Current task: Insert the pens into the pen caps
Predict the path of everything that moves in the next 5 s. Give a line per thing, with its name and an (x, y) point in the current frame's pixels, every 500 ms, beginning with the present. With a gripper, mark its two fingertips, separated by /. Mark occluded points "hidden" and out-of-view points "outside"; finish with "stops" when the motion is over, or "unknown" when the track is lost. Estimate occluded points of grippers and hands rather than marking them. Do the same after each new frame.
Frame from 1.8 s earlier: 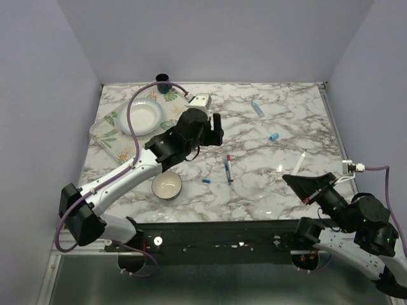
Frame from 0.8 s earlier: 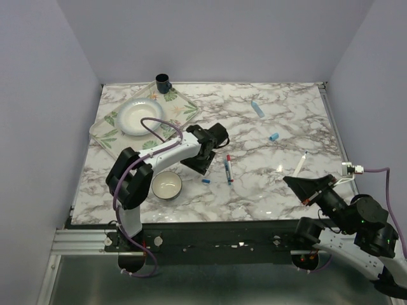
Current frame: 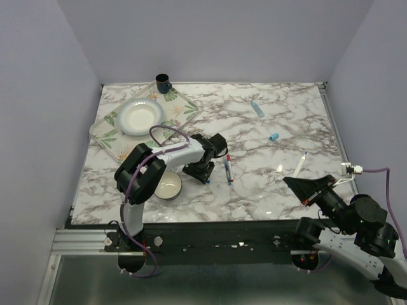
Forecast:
white pen with blue tip: (300, 165) (300, 165) (276, 167) (250, 170) (228, 171) (229, 169) (229, 168) (228, 166) (228, 164) (228, 158) (229, 161)
small blue pen cap: (206, 181) (207, 182) (219, 157) (223, 148) (225, 142) (225, 145) (225, 147) (226, 149) (226, 151) (226, 146) hidden
robot's left gripper: (204, 183)/(207, 177) (205, 182)/(206, 181) (217, 156)/(217, 156) (223, 130)/(223, 130) (226, 140)/(226, 140) (226, 143)/(226, 143) (226, 144)/(226, 144) (227, 148)/(227, 148) (227, 150)/(227, 150) (227, 151)/(233, 153) (229, 138)/(235, 147)
robot's right gripper: (286, 177)/(286, 177) (286, 177)/(286, 177) (266, 181)/(266, 181) (231, 190)/(231, 190) (225, 185)/(225, 185) (225, 183)/(225, 183) (225, 182)/(225, 182) (224, 182)/(224, 182) (225, 179)/(225, 179) (226, 171)/(226, 171) (224, 176)/(224, 176)

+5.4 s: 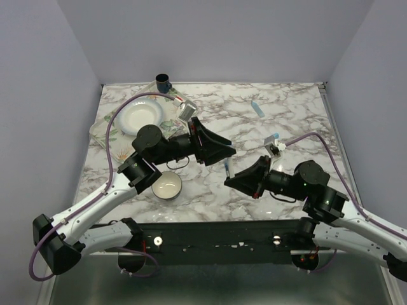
white pen with blue tip: (230, 165) (229, 167) (228, 168) (228, 167) (228, 163) (227, 162) (223, 159) (222, 158) stops
small blue pen cap: hidden (228, 155) (227, 155) (227, 154) (226, 150) (224, 148) (219, 146) (216, 146) stops
robot's left gripper: (231, 141)/(236, 149) (232, 142)/(236, 150) (231, 142)/(234, 148) (233, 146)/(233, 147) (234, 144)/(234, 144) (229, 141)/(229, 141) (224, 138)/(224, 138) (224, 138)/(224, 138) (223, 139)/(223, 139) (223, 136)/(223, 136) (222, 132)/(222, 132)
robot's right gripper: (226, 180)/(226, 180) (225, 182)/(225, 182) (224, 183)/(224, 183) (224, 183)/(224, 183) (225, 178)/(225, 178) (225, 173)/(225, 173) (221, 171)/(221, 171) (223, 168)/(223, 168) (221, 171)/(221, 171) (221, 166)/(221, 166) (222, 162)/(222, 162)

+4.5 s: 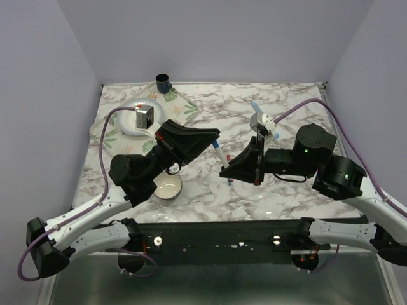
white pen with blue tip: (221, 156) (222, 156) (221, 157) (220, 159) (219, 150) (226, 130) (241, 146) (242, 169) (241, 177) stops
small blue pen cap: (215, 144) (215, 144) (214, 145) (213, 147) (214, 137) (225, 117) (240, 134) (239, 158) (237, 166) stops
robot's left gripper: (223, 136)/(223, 136) (222, 133)/(222, 133) (220, 140)/(220, 140) (219, 141)/(219, 141) (216, 136)/(216, 136) (223, 143)/(229, 155) (181, 130)/(204, 141) (167, 137)/(191, 147) (165, 136)/(189, 146) (164, 136)/(189, 146) (168, 136)/(192, 147)
robot's right gripper: (221, 166)/(221, 166) (222, 163)/(222, 163) (224, 170)/(224, 170) (222, 174)/(222, 174) (216, 171)/(216, 171) (221, 144)/(221, 144) (237, 162)/(237, 162) (243, 182)/(245, 182) (239, 169)/(247, 169) (247, 118)/(256, 117) (254, 105)/(264, 102)

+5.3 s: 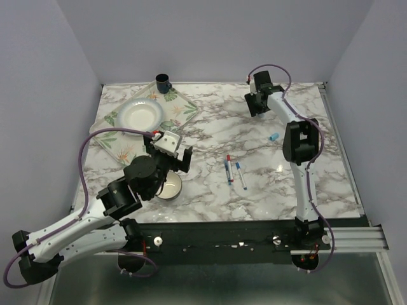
robot's left gripper: (167, 135)/(191, 146) (164, 133)/(189, 143) (167, 133)/(191, 143) (166, 130)/(191, 139) (167, 130)/(192, 139) (161, 129)/(186, 138) (159, 130)/(184, 138) (159, 130)/(184, 139) (159, 130)/(184, 139) (155, 130)/(181, 139) (148, 130)/(174, 138)
robot's right gripper: (253, 115)/(262, 112) (258, 112)/(261, 111) (258, 117)/(262, 115) (252, 117)/(262, 115) (253, 86)/(263, 93) (255, 92)/(262, 103) (256, 95)/(261, 106) (258, 97)/(263, 106) (258, 101)/(264, 110) (252, 105)/(258, 110) (250, 110)/(256, 114)

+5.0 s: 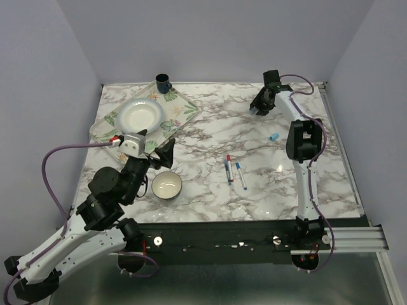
light blue highlighter: (255, 109) (253, 114) (249, 125) (246, 137) (244, 144) (244, 144) (239, 134) (232, 132) (227, 135) (228, 135) (206, 128)
robot's left gripper: (148, 130)/(174, 138) (146, 130)/(172, 139) (144, 131)/(170, 139) (154, 134)/(179, 141) (153, 137)/(177, 144) (155, 142)/(178, 148) (185, 146)/(202, 148) (215, 139)/(228, 142) (222, 137)/(231, 140) (231, 139)/(231, 139) (209, 128)/(209, 128)
robot's right gripper: (250, 110)/(256, 114) (252, 111)/(254, 113) (249, 118)/(251, 120) (245, 143)/(248, 144) (242, 147)/(246, 148) (245, 147)/(245, 147) (242, 142)/(242, 142) (231, 144)/(231, 144) (227, 148)/(227, 148) (226, 148)/(226, 148) (224, 150)/(236, 151)

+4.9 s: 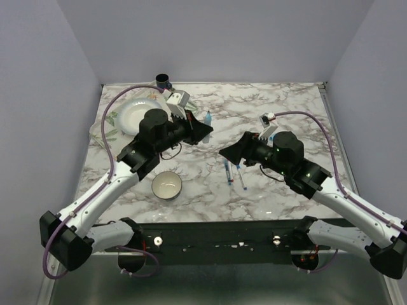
light blue highlighter: (207, 126) (194, 142) (193, 141) (192, 141) (192, 141) (191, 140) (189, 139) (192, 141) (197, 144) (216, 164) (216, 167)
light blue highlighter cap: (274, 137) hidden hidden (274, 137) (274, 137) (275, 139) (277, 144) (272, 142) (265, 137) (237, 125) (223, 141)
robot's left gripper: (212, 128)/(212, 128) (199, 143)/(199, 143) (197, 142)/(197, 142) (197, 142)/(197, 142) (196, 142)/(196, 142) (194, 140)/(194, 140) (193, 140)/(193, 140) (192, 139)/(192, 139) (199, 144)/(199, 144) (221, 164)/(221, 164) (222, 169)/(222, 169)
robot's right gripper: (221, 150)/(233, 150) (264, 134)/(275, 143) (277, 133)/(286, 141) (275, 130)/(283, 139) (274, 133)/(281, 141) (275, 136)/(281, 143) (278, 145)/(281, 148) (280, 149)/(280, 149) (269, 143)/(269, 143) (237, 122)/(237, 122) (222, 141)/(222, 141)

